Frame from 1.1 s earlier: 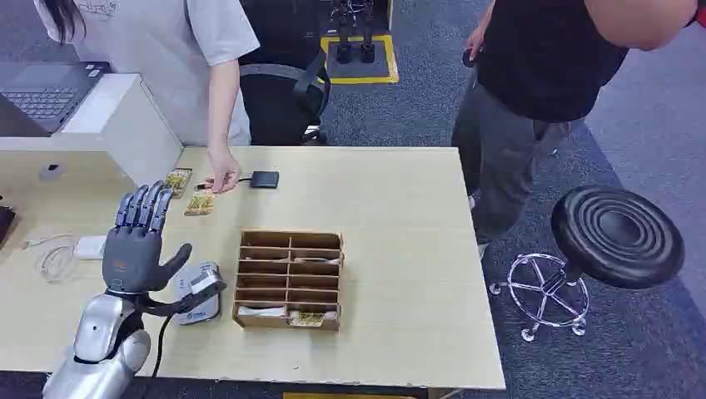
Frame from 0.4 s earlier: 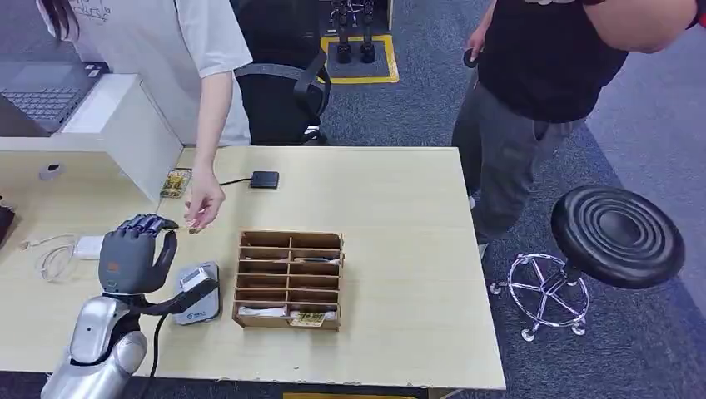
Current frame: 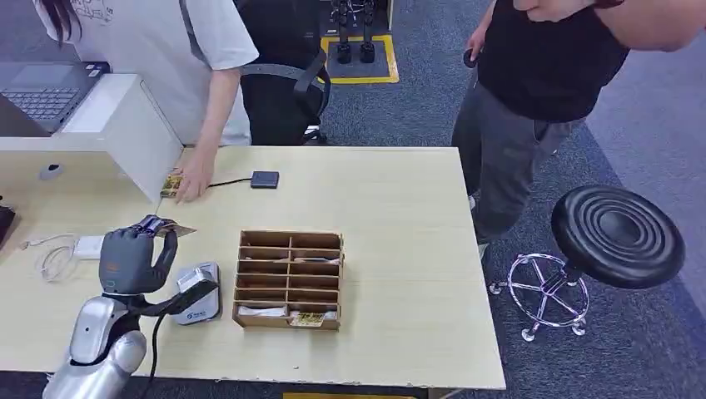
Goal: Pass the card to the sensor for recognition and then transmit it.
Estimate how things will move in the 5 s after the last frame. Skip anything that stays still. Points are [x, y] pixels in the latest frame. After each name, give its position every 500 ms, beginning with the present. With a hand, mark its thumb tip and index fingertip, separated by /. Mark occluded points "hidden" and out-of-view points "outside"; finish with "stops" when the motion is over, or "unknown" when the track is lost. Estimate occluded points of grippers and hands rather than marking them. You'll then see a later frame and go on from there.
yellow printed card: [175, 229] [193, 259] [174, 267] [178, 281] [181, 287] [172, 248] [158, 208] [133, 171] [145, 173] hidden hidden
yellow printed card: [173, 184] [229, 171] [254, 310] [260, 314] stops
black cable bundle: hidden hidden hidden hidden [75, 46] [63, 39] [58, 35] [79, 43] [84, 45] [63, 36] [58, 34]
white handheld controller: hidden [514, 18] [505, 48] [500, 30] [493, 41] hidden hidden hidden hidden hidden hidden
gray robot hand: [171, 231]/[173, 224] [180, 256]/[176, 242] [163, 266]/[158, 252] [171, 276]/[165, 262] [175, 280]/[171, 268] [166, 246]/[157, 233] [151, 210]/[140, 197] [129, 175]/[120, 162] [144, 188]/[133, 161] [158, 227]/[140, 170] [181, 271]/[176, 198]
right hand of person in white shirt: [176, 173]/[178, 198] [228, 170]/[237, 174] [236, 305]/[246, 312] [245, 254]/[248, 284] [132, 58]/[136, 69] [135, 66]/[139, 75] [137, 89]/[145, 98] [146, 156]/[160, 173] [170, 161]/[168, 169] [163, 128]/[170, 140] [127, 84]/[136, 96]
left hand of person in white shirt: outside outside outside outside [76, 39]/[64, 45] [64, 32]/[51, 40] [58, 28]/[45, 37] [78, 32]/[66, 42] [80, 29]/[67, 39] [49, 15]/[37, 25] [29, 4]/[17, 11]
right hand of person in black shirt: [527, 0]/[514, 4] [504, 3]/[483, 32] [495, 34]/[479, 63] [496, 13]/[471, 42] [493, 24]/[469, 54] outside outside outside outside outside outside

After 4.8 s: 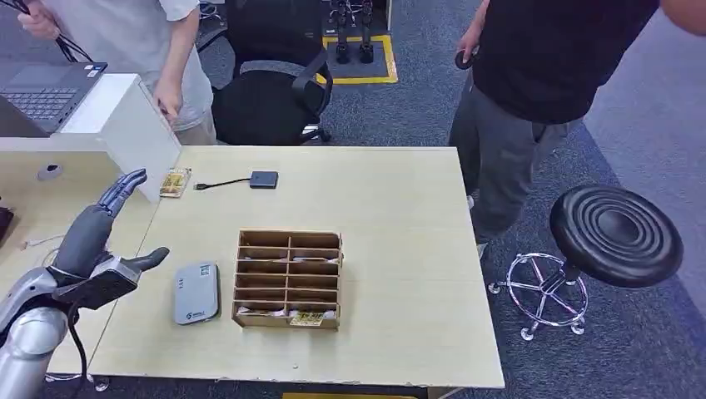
yellow printed card: [260, 314] [260, 314] [260, 314] [260, 314] [260, 314] [258, 314] [253, 313] [247, 309] [233, 290] [236, 218] [251, 181]
black cable bundle: [51, 31] [68, 38] [76, 45] [78, 50] [56, 34] [50, 28] [63, 37] [68, 43] [64, 46] [71, 47] [70, 47]
gray robot hand: [167, 250]/[145, 176] [201, 296]/[217, 229] [228, 322]/[261, 270] [239, 331]/[278, 284] [241, 326]/[275, 283] [242, 320]/[268, 288] [241, 316]/[257, 294] [238, 308]/[247, 292] [229, 285]/[237, 274] [231, 211]/[236, 198] [253, 183]/[262, 172]
right hand of person in white shirt: [159, 108]/[171, 122] [91, 58]/[97, 69] [73, 46]/[77, 61] [76, 39]/[81, 52] [49, 43]/[42, 49] [32, 42]/[20, 49] [42, 36]/[35, 46] [51, 34]/[44, 45] [136, 67]/[136, 76] [201, 207]/[209, 219] [246, 188]/[257, 199]
left hand of person in white shirt: [31, 7]/[20, 17] [31, 6]/[19, 12] [53, 33]/[42, 45] [62, 42]/[52, 56] [40, 18]/[27, 27] [31, 7]/[18, 15] [41, 15]/[31, 28] [50, 24]/[40, 41] [50, 33]/[42, 47] [60, 33]/[52, 47] [59, 32]/[51, 47]

